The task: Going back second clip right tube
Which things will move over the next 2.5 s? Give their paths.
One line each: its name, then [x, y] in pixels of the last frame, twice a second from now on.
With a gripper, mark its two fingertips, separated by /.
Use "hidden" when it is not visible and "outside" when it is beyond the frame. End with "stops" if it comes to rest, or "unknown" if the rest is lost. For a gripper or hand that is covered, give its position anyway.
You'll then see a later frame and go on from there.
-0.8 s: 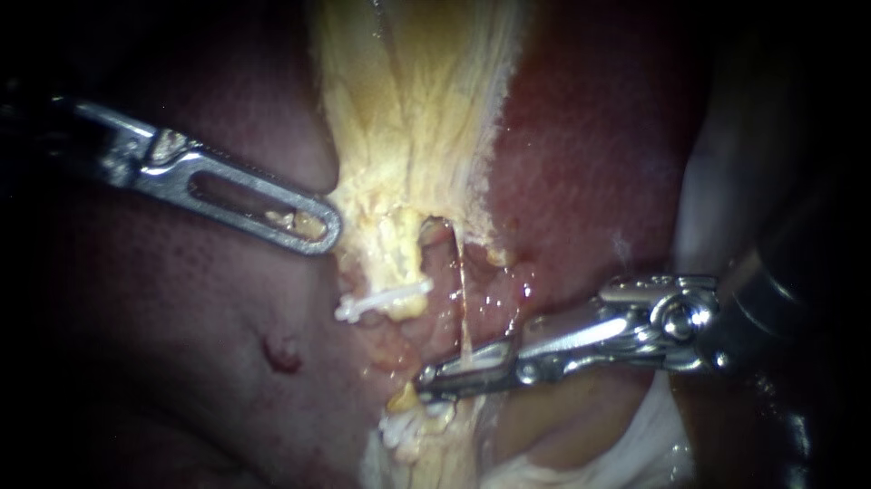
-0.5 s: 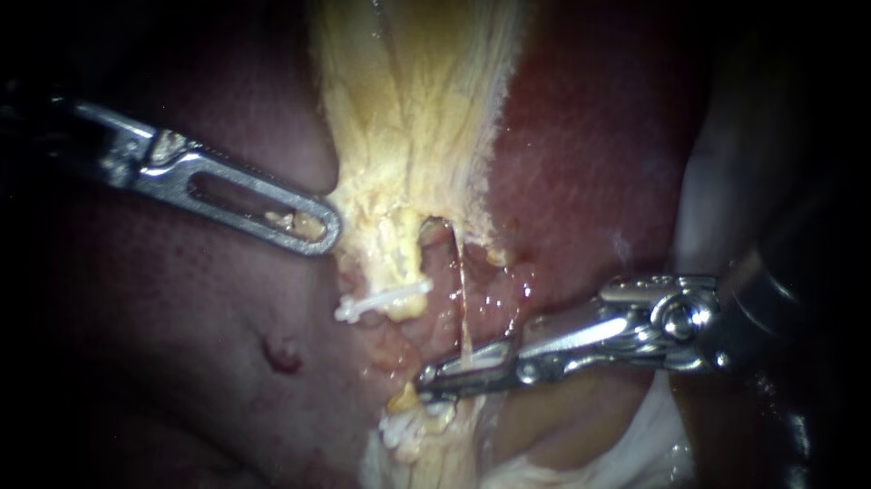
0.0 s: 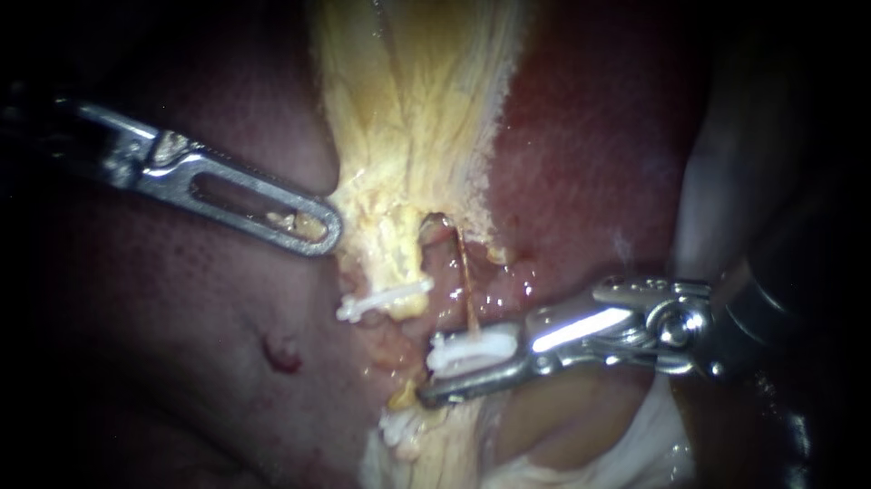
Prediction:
white surgical clip: [471, 350] [467, 333] [452, 340] [450, 340] [453, 338] [460, 341]
white surgical clip: [384, 300] [384, 300] [384, 300] [384, 300] [400, 300] [426, 306]
yellow gallbladder: [412, 130] [412, 130] [412, 130] [412, 130] [418, 129] [430, 128]
left gripper: [338, 235]/[335, 239] [339, 235]/[336, 239] [338, 236]/[335, 240] [336, 236]/[333, 240] [355, 251]/[351, 254] [396, 258]/[392, 261]
right gripper: [437, 341]/[421, 397] [459, 307]/[437, 379] [489, 303]/[487, 372] [521, 264]/[524, 345] [538, 244]/[542, 327] [546, 243]/[548, 326]

